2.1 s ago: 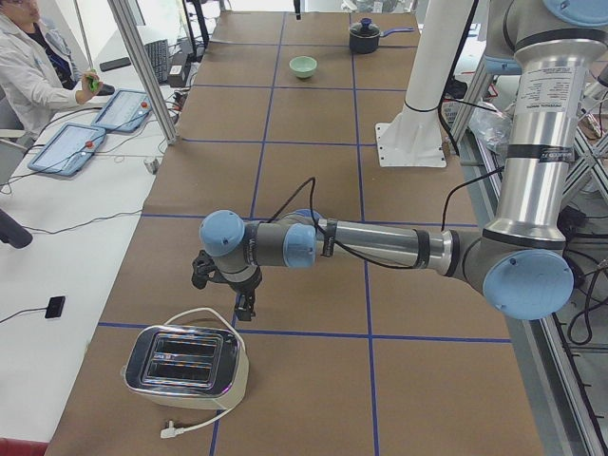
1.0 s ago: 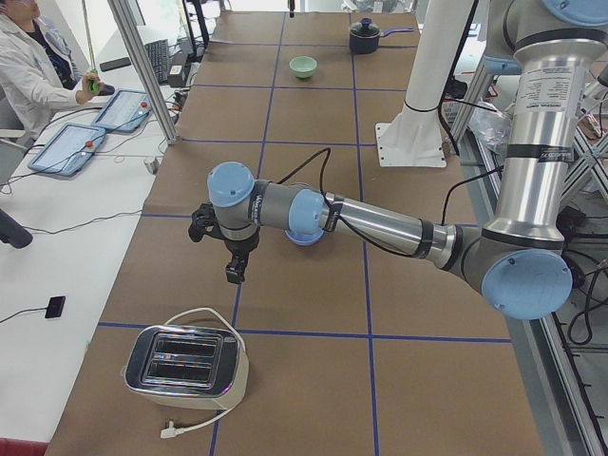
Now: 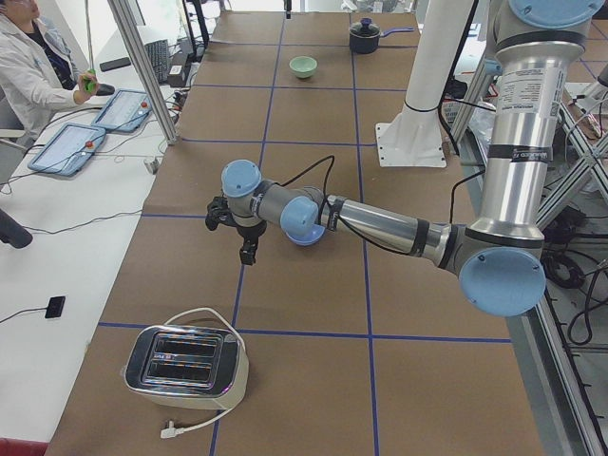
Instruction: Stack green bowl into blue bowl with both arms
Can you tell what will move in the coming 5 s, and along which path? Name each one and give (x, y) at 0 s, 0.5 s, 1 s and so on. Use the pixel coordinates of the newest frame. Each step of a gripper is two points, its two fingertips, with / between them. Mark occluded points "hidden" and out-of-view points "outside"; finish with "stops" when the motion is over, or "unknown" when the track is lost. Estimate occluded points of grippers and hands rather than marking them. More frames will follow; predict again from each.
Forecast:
blue bowl: (305, 227) hidden hidden hidden hidden hidden hidden hidden hidden hidden (279, 140)
robot's left gripper: (252, 261)/(260, 234) (267, 255)/(274, 229) (284, 256)/(289, 231) (291, 256)/(297, 232) (299, 257)/(304, 237) (301, 250)/(304, 240) (302, 247)/(304, 238) (303, 240)/(303, 240) (303, 224)/(303, 223) (290, 187)/(289, 186) (286, 149)/(286, 148)

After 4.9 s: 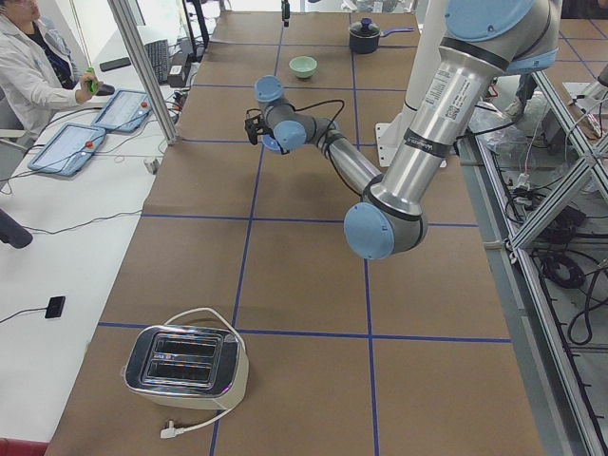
blue bowl: (278, 141) (283, 138) (287, 136) (291, 134) stops
robot's left gripper: (285, 152)/(285, 151) (291, 141)/(291, 140) (293, 144)/(293, 143) (295, 145)/(295, 144) (295, 146)/(295, 145) (296, 148)/(294, 139) (283, 142)/(279, 123) (257, 149)/(256, 128) (249, 153)/(249, 132) stops
robot's right gripper: (287, 25)/(285, 20) (288, 30)/(286, 25) (290, 33)/(288, 27) (290, 33)/(288, 27) (290, 33)/(288, 27) (290, 33)/(288, 28) (291, 36)/(289, 31) (295, 47)/(292, 41) (299, 53)/(295, 47) (301, 56)/(296, 50) (303, 59)/(299, 54)

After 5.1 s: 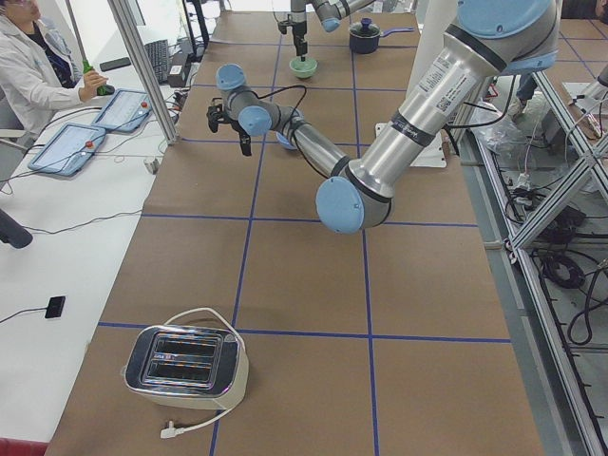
green bowl: (303, 66) (303, 66) (302, 68) (302, 69) (301, 70) (300, 70) (300, 70) (299, 71) (296, 72) (287, 78) (279, 84)
robot's left gripper: (249, 156)/(248, 135) (249, 156)/(248, 136) (248, 156)/(248, 136) (248, 156)/(248, 136) (249, 157)/(248, 137) (249, 159)/(248, 138) (248, 159)/(248, 139) (248, 160)/(248, 140) (248, 160)/(248, 140) (244, 168)/(245, 147) (238, 182)/(241, 160)
robot's right gripper: (304, 60)/(299, 54) (304, 61)/(301, 58) (302, 60)/(301, 59) (298, 60)/(297, 60) (298, 60)/(297, 60) (298, 61)/(298, 60) (298, 61)/(298, 61) (297, 61)/(297, 61) (293, 62)/(292, 62) (283, 67)/(283, 67) (276, 73)/(276, 73)

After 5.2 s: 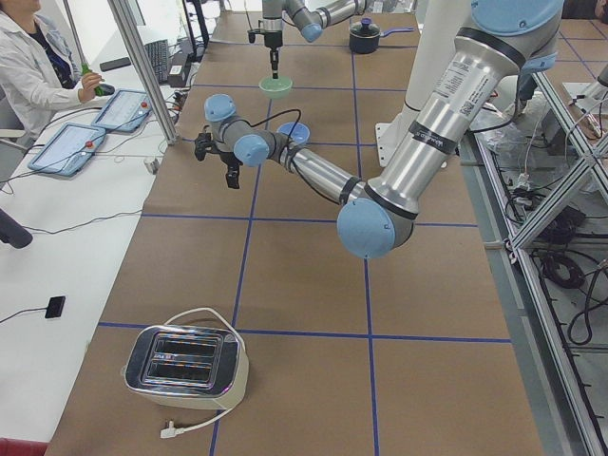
green bowl: (275, 86) (280, 104) (285, 114) (290, 123) (291, 126) (292, 128) (293, 130) stops
robot's right gripper: (276, 78)/(276, 77) (281, 94)/(281, 94) (285, 104)/(285, 103) (290, 112)/(290, 112) (293, 116)/(293, 115) (292, 117)/(292, 116) (293, 118)/(293, 117) (291, 122)/(291, 121) (291, 123)/(291, 120) (292, 121)/(292, 112) (288, 106)/(288, 97)

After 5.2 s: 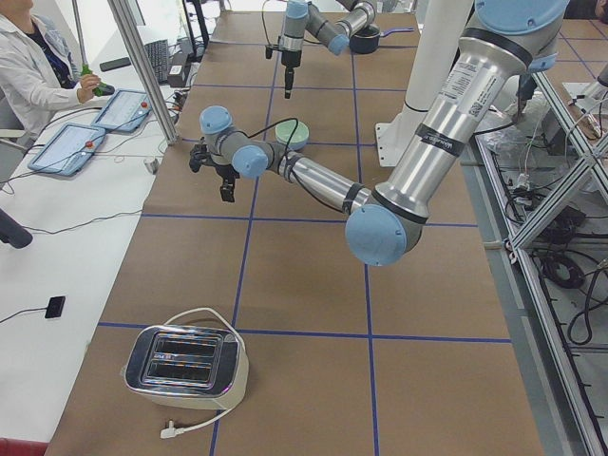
robot's left gripper: (232, 201)/(237, 179) (217, 230)/(226, 207) (216, 266)/(227, 240) (222, 278)/(233, 251) (224, 281)/(235, 252) (234, 292)/(243, 263) (245, 304)/(254, 274) (247, 306)/(255, 277) (250, 311)/(258, 281) (258, 321)/(266, 290) (259, 322)/(267, 291)
robot's right gripper: (287, 99)/(287, 91) (284, 91)/(284, 83) (275, 76)/(275, 68) (267, 52)/(267, 44) (276, 15)/(277, 5) outside (307, 2)/outside (309, 6)/outside stops

